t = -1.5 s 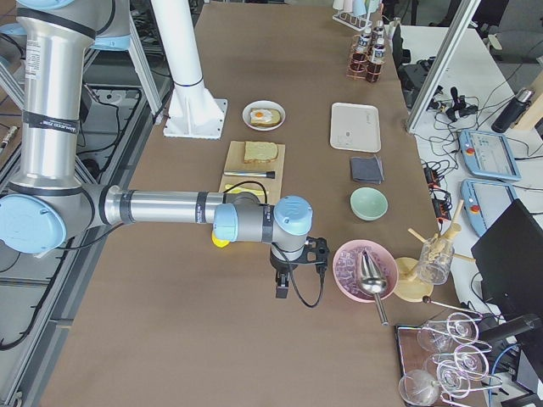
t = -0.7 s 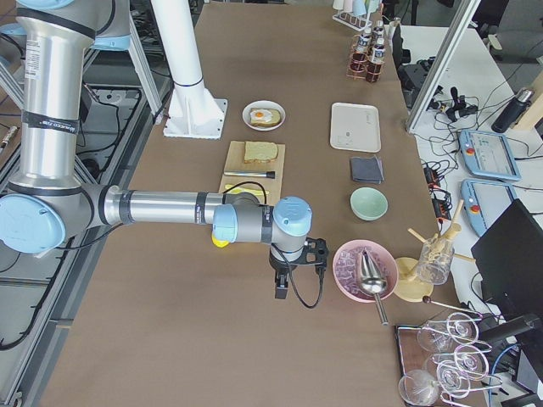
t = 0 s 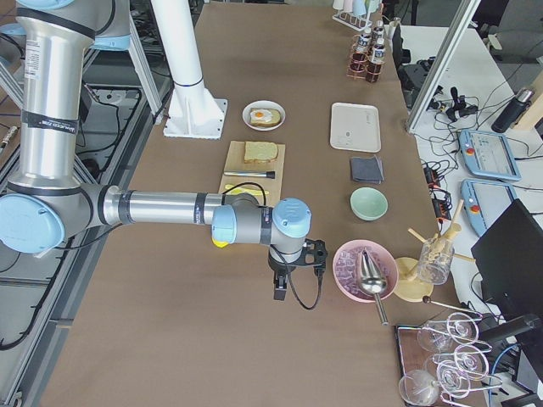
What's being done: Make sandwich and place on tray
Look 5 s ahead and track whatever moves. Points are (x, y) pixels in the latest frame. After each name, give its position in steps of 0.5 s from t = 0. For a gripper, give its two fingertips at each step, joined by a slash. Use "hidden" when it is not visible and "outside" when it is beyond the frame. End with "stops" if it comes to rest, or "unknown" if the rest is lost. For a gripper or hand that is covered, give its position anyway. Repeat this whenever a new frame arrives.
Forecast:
robot's left gripper: outside outside outside outside (318, 4)/(312, 9) (313, 27)/(309, 31) (305, 51)/(302, 56) (301, 60)/(298, 65) stops
robot's right gripper: (280, 266)/(278, 295) (278, 266)/(277, 295) (281, 261)/(280, 290) (291, 246)/(295, 274) (297, 222)/(303, 247) (303, 176)/(305, 198) (288, 143)/(287, 162) (276, 140)/(274, 159) (269, 149)/(267, 167) (266, 150)/(265, 166) (263, 152)/(262, 166)

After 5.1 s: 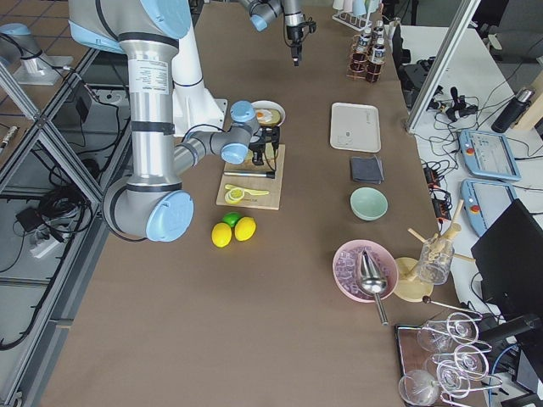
plain bread slice: (260, 152) (260, 152) (261, 150) (263, 139) (266, 127) (268, 117) (266, 114) stops
robot's right gripper: (263, 152)/(261, 166) (262, 154)/(261, 164) (261, 154)/(260, 161) (262, 144)/(262, 144) (268, 124)/(268, 125) (263, 112)/(263, 113) (259, 111)/(259, 112) (260, 111)/(260, 112) (261, 111)/(261, 112) (263, 115)/(263, 115) (265, 113)/(264, 118)

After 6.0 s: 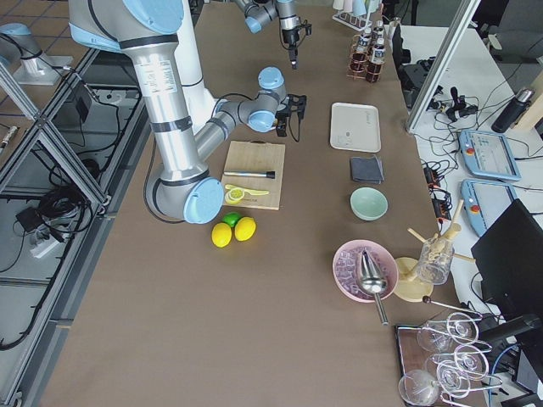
plain bread slice: hidden hidden (265, 111) (265, 111) (265, 111) (265, 111) (265, 111) (264, 111) (263, 110) (268, 109) (299, 108)
round white plate: hidden hidden (264, 115) (264, 115) (264, 115) (264, 115) (264, 115) (263, 115) (263, 114) (268, 113) (298, 112)
bread slice with fried egg: hidden hidden (265, 117) (265, 117) (265, 117) (265, 117) (265, 117) (264, 117) (263, 116) (268, 115) (299, 114)
robot's left gripper: (296, 65)/(295, 70) (284, 78)/(282, 83) (273, 87)/(271, 92) (269, 90)/(266, 95) (263, 98)/(260, 104) (265, 102)/(264, 104) (266, 102)/(265, 104) (266, 103)/(265, 105) (266, 104)/(266, 104) (278, 96)/(278, 96) (303, 93)/(303, 93)
robot's right gripper: (289, 120)/(286, 138) (298, 157)/(297, 176) (293, 204)/(294, 228) (278, 258)/(283, 287) (274, 268)/(278, 297) (274, 268)/(279, 297) (275, 267)/(280, 296) (276, 267)/(281, 296) (275, 267)/(280, 296) (274, 269)/(279, 298) (273, 271)/(277, 301)

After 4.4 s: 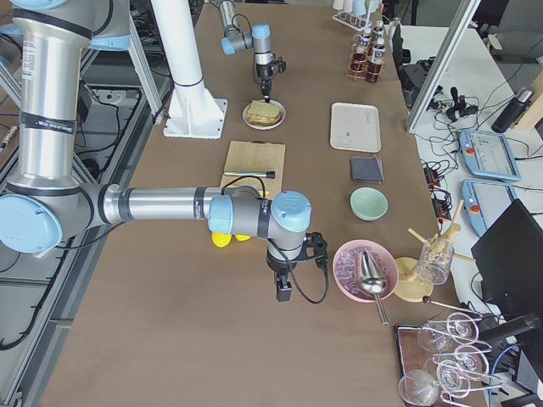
plain bread slice: (264, 109) (294, 108) (324, 107) (348, 109) (359, 117) (360, 119) stops
round white plate: (264, 114) (294, 112) (323, 111) (347, 113) (357, 120) (359, 121) stops
bread slice with fried egg: (264, 115) (294, 114) (324, 113) (348, 115) (359, 122) (360, 124) stops
robot's left gripper: (275, 98)/(275, 98) (299, 93)/(299, 93) (325, 93)/(325, 94) (344, 98)/(344, 99) (354, 105)/(354, 105) (356, 107)/(356, 107) (356, 106)/(357, 110) (350, 88)/(351, 95) (323, 64)/(323, 69) (311, 24)/(307, 30) outside
robot's right gripper: (274, 268)/(279, 298) (273, 271)/(277, 301) (272, 271)/(276, 301) (272, 272)/(275, 302) (272, 273)/(276, 303) (272, 273)/(275, 304) (270, 275)/(273, 305) stops

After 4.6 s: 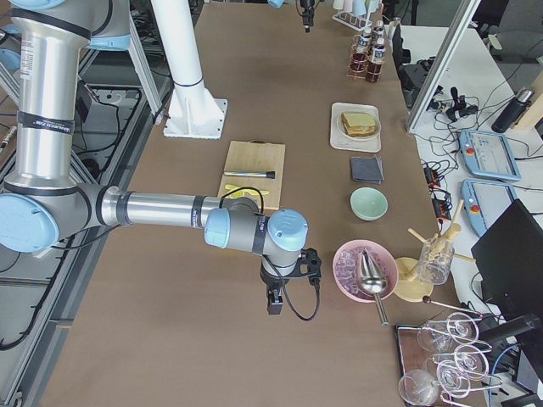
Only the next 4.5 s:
robot's left gripper: (311, 20)/(307, 26) outside outside stops

